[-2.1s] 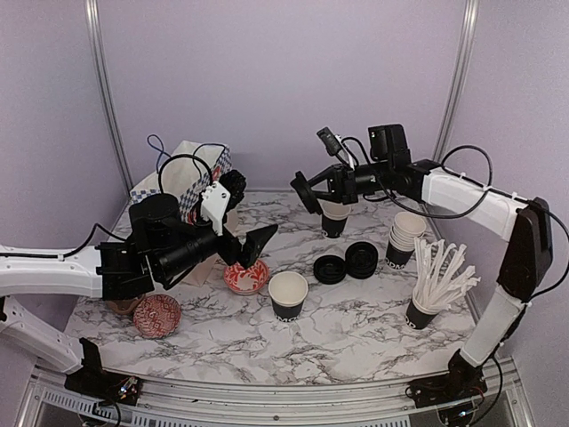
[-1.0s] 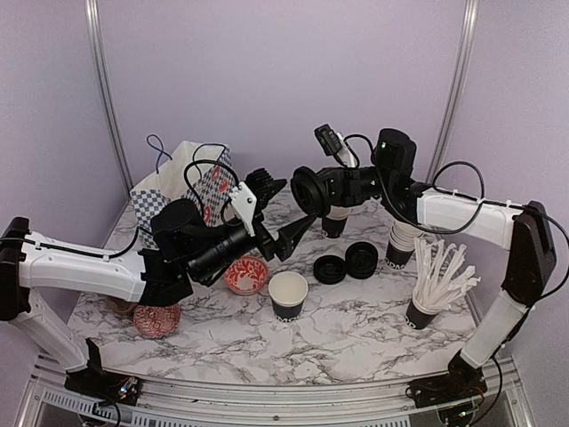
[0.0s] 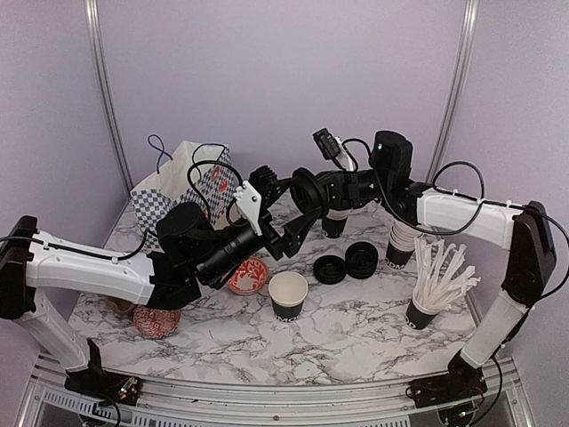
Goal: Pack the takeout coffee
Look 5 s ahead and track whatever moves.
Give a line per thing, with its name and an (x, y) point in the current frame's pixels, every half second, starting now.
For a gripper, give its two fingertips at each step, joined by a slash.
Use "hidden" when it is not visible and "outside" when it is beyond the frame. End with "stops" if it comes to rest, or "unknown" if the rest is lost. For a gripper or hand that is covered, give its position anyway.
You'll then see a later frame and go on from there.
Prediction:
black plastic lid: (309, 192) (270, 208) (242, 228) (236, 255) (243, 285) (254, 305) (265, 317) (263, 320) (263, 321) (267, 322) (269, 324)
black paper coffee cup: (288, 296) (288, 296) (284, 300) (272, 315) (261, 332) (261, 332) (261, 332) (261, 332) (262, 332) (266, 332) (268, 332)
robot's left gripper: (292, 183)/(320, 210) (251, 195)/(277, 215) (216, 223)/(241, 241) (224, 243)/(246, 266) (227, 271)/(244, 297) (245, 289)/(260, 317) (256, 301)/(269, 329) (254, 304)/(266, 332) (254, 305)/(266, 333) (258, 307)/(270, 336) (263, 308)/(276, 343)
robot's right gripper: (299, 197)/(295, 196) (298, 212)/(301, 207) (286, 283)/(288, 278) (283, 297)/(284, 292) (269, 318)/(270, 312) (294, 254)/(295, 242) (308, 245)/(310, 232) stops

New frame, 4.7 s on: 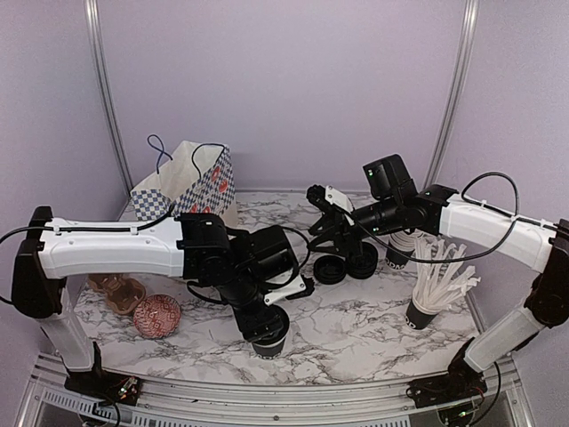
robot's left gripper: (261, 308)/(273, 337) (264, 303)/(279, 343) (242, 280)/(267, 318) (224, 309)/(253, 320) (236, 304)/(262, 307) (242, 310)/(265, 314) (250, 312)/(268, 314) (253, 317)/(267, 317) (247, 316)/(264, 317) (230, 300)/(249, 298) (227, 317)/(242, 315)
robot's right gripper: (309, 246)/(311, 233) (309, 247)/(311, 233) (309, 228)/(311, 217) (302, 310)/(302, 305) (295, 316)/(295, 312) (288, 314)/(289, 311) (283, 315)/(283, 314) (276, 312)/(277, 311) (280, 297)/(281, 295) (293, 302)/(294, 299) (291, 322)/(291, 319)

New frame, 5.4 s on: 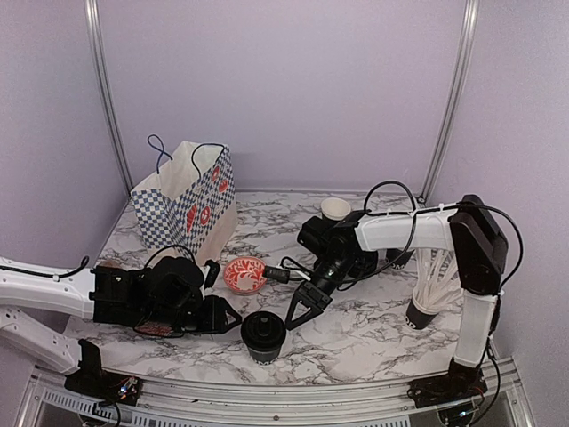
robot's left gripper: (227, 322)/(241, 321) (226, 320)/(239, 318) (229, 324)/(240, 322) (235, 325)/(246, 324) (237, 326)/(248, 324) (245, 325)/(253, 323) (257, 318)/(262, 316) (250, 318)/(258, 318) (232, 317)/(248, 318) (216, 313)/(241, 318) (221, 327)/(238, 324)
robot's right gripper: (287, 328)/(288, 325) (286, 327)/(287, 325) (286, 327)/(287, 324) (286, 328)/(287, 325) (287, 329)/(288, 328) (289, 333)/(291, 333) (293, 334)/(295, 335) (294, 330)/(295, 330) (288, 318)/(289, 315) (290, 310)/(290, 303) (292, 300)/(292, 296)

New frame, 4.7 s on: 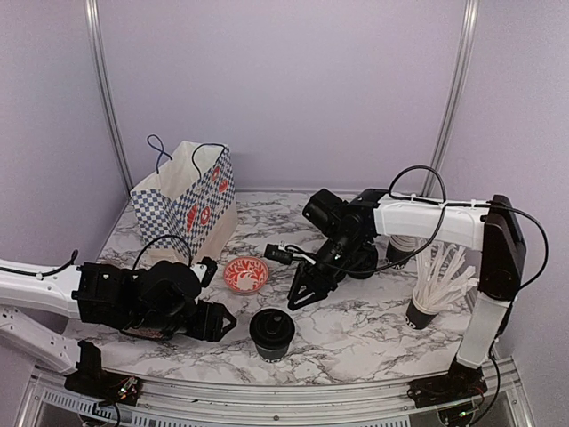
black plastic lid: (272, 327) (272, 327) (274, 328) (282, 333) (292, 335) (297, 335) (303, 334) (308, 333) (303, 329) (296, 327) (297, 323)
black paper coffee cup: (272, 336) (272, 336) (274, 337) (282, 341) (291, 343) (297, 343) (302, 341) (306, 341) (303, 339) (297, 339) (293, 331)
robot's left gripper: (210, 318)/(235, 323) (230, 328)/(244, 324) (242, 333)/(253, 330) (248, 337)/(258, 334) (262, 341)/(273, 339) (267, 343)/(277, 342) (273, 347)/(282, 346) (282, 345)/(288, 345) (277, 340)/(284, 340) (262, 322)/(273, 323) (257, 313)/(282, 317)
robot's right gripper: (290, 308)/(290, 301) (292, 302)/(293, 298) (285, 312)/(285, 309) (283, 316)/(284, 312) (287, 318)/(287, 314) (290, 318)/(290, 315) (292, 318)/(292, 315) (297, 316)/(297, 312) (300, 313)/(299, 309) (311, 291)/(311, 286) (319, 293)/(317, 284)

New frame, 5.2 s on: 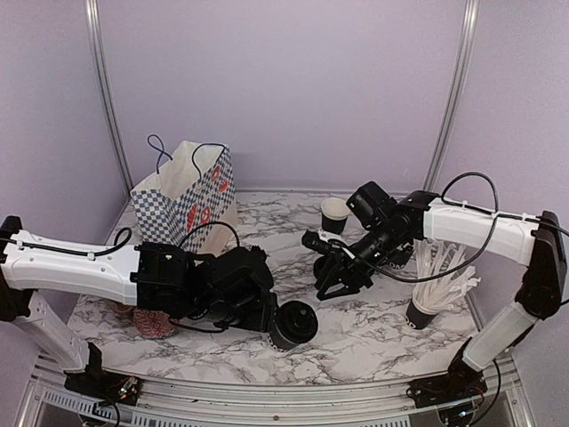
black plastic lid: (297, 321) (280, 318) (279, 319) (279, 319) (279, 319) (283, 320) (286, 319) (292, 317) (293, 316) (294, 317) (288, 317)
black paper coffee cup: (292, 327) (280, 327) (279, 329) (279, 329) (279, 329) (282, 329) (286, 328) (291, 326) (293, 325) (293, 325) (287, 326)
robot's left gripper: (252, 311)/(279, 315) (238, 315)/(265, 315) (231, 298)/(254, 297) (235, 322)/(248, 318) (250, 323)/(260, 318) (256, 326)/(264, 322) (262, 328)/(270, 324) (271, 318)/(275, 315) (278, 315)/(279, 313) (274, 316)/(280, 310) (251, 319)/(271, 311)
robot's right gripper: (319, 297)/(317, 288) (314, 306)/(312, 298) (309, 329)/(306, 318) (312, 328)/(312, 325) (308, 317)/(308, 315) (305, 316)/(305, 315) (306, 318)/(306, 318) (312, 325)/(312, 326) (312, 329)/(313, 330) (313, 330)/(314, 331) (310, 329)/(310, 328)

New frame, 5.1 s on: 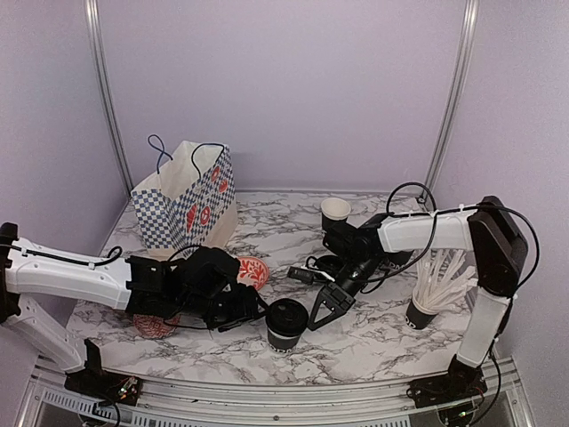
robot's left gripper: (249, 319)/(269, 311) (247, 324)/(268, 317) (253, 309)/(276, 306) (260, 321)/(282, 320) (262, 323)/(282, 321) (252, 319)/(273, 316) (237, 320)/(248, 316) (249, 320)/(258, 315) (254, 324)/(262, 319) (258, 324)/(265, 321) (261, 323)/(267, 320)
robot's right gripper: (310, 328)/(310, 326) (308, 322)/(308, 318) (310, 321)/(310, 317) (309, 321)/(309, 318) (309, 324)/(309, 319) (301, 310)/(302, 306) (303, 295)/(303, 287) (294, 324)/(287, 301) (289, 330)/(281, 303) (284, 330)/(278, 308) (283, 332)/(277, 310)

